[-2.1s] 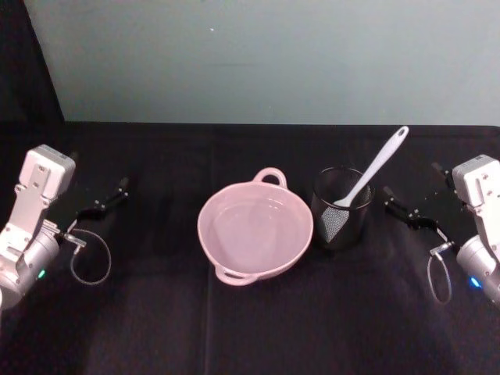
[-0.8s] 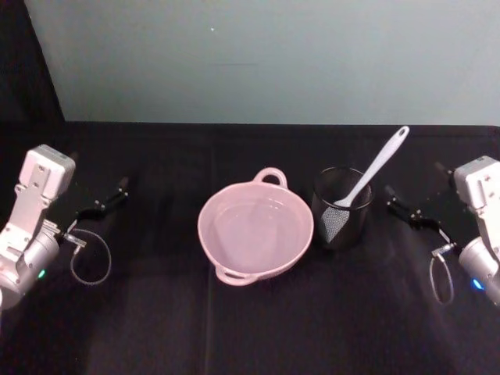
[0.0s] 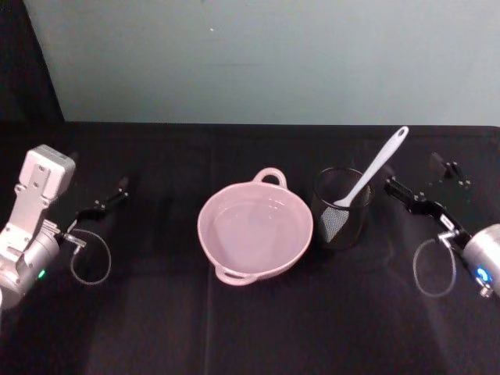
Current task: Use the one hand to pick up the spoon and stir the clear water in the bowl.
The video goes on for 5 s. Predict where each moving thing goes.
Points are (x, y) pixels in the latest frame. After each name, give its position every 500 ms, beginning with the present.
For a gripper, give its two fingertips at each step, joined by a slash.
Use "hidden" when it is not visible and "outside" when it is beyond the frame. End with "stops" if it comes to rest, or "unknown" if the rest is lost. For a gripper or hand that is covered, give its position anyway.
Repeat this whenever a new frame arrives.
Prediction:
white silicone spatula: (361, 185) (361, 185) (361, 185) (361, 185) (362, 180) (361, 163) (358, 145) (355, 127) (340, 128) (294, 147) (260, 192)
robot's right gripper: (383, 170)/(428, 158) (369, 151)/(405, 154) (371, 142)/(398, 151) (378, 142)/(391, 147) (385, 138)/(389, 140) (375, 102)/(380, 101) (356, 71)/(362, 68) (354, 71)/(359, 68) (355, 73)/(361, 71) (281, 100)/(286, 96) (248, 152)/(253, 148)

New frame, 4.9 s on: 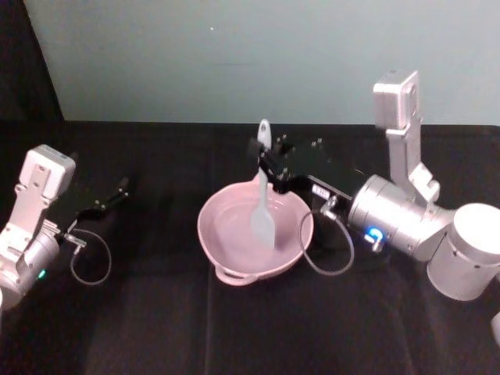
white silicone spatula: (263, 190) (238, 206) (242, 188) (249, 170) (268, 173) (267, 188) (234, 189) (241, 178) (256, 176) (243, 187) (233, 188)
robot's right gripper: (251, 146)/(256, 142) (223, 167)/(227, 163) (216, 152)/(221, 148) (237, 127)/(242, 124) (260, 129)/(265, 126) (257, 148)/(262, 144) (215, 153)/(220, 149) (226, 131)/(231, 128) (263, 135)/(268, 132) (248, 150)/(253, 147) (211, 148)/(216, 145)

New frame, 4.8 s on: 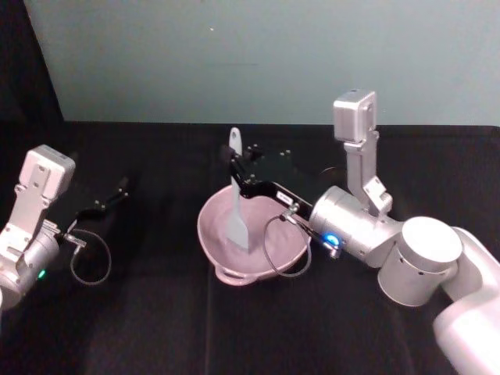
white silicone spatula: (236, 194) (227, 178) (256, 179) (273, 183) (254, 195) (233, 192) (244, 173) (272, 177) (257, 195) (226, 194) (240, 179)
robot's right gripper: (223, 151)/(228, 148) (216, 133)/(221, 130) (251, 122)/(257, 119) (269, 139)/(274, 136) (239, 157)/(245, 154) (214, 151)/(219, 148) (232, 128)/(237, 126) (261, 133)/(266, 130) (244, 155)/(249, 151) (209, 153)/(215, 149) (213, 135)/(218, 131)

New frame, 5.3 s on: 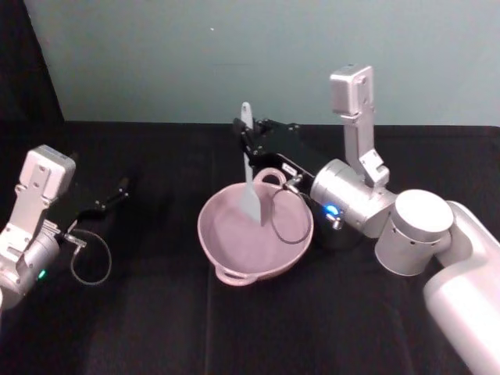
white silicone spatula: (249, 170) (273, 179) (247, 197) (224, 192) (232, 181) (251, 183) (254, 183) (254, 183) (254, 183) (254, 183) (243, 188)
robot's right gripper: (236, 125)/(241, 122) (262, 136)/(267, 132) (229, 161)/(234, 157) (201, 152)/(207, 148) (224, 132)/(229, 129) (245, 140)/(250, 136) (242, 138)/(247, 134) (242, 138)/(248, 135) (242, 138)/(248, 135) (242, 138)/(248, 135) (235, 146)/(241, 142)

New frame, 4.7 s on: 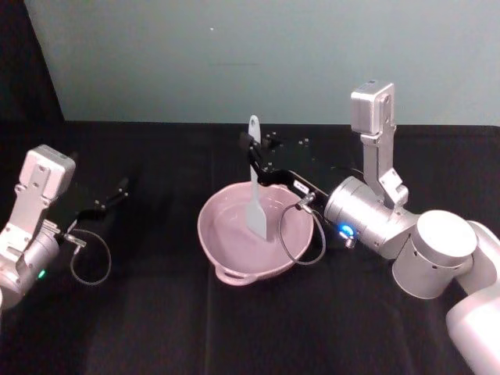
white silicone spatula: (255, 183) (234, 191) (246, 181) (258, 171) (275, 126) (334, 112) (346, 149) (341, 172) (341, 174) (342, 178) (348, 177)
robot's right gripper: (243, 139)/(248, 135) (217, 151)/(222, 147) (208, 131)/(214, 127) (246, 129)/(252, 126) (269, 73)/(275, 69) (337, 50)/(344, 47) (352, 101)/(358, 99) (344, 129)/(349, 129) (349, 127)/(354, 126) (351, 132)/(356, 132) (364, 129)/(369, 130)

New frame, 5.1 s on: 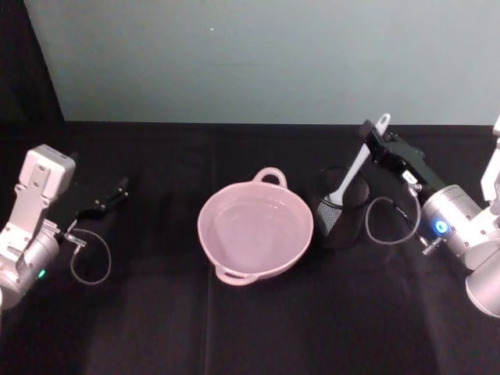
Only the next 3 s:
robot's right gripper: (365, 127)/(373, 129) (382, 152)/(406, 157) (397, 182)/(436, 186) (386, 178)/(432, 164) (381, 179)/(427, 160) stops

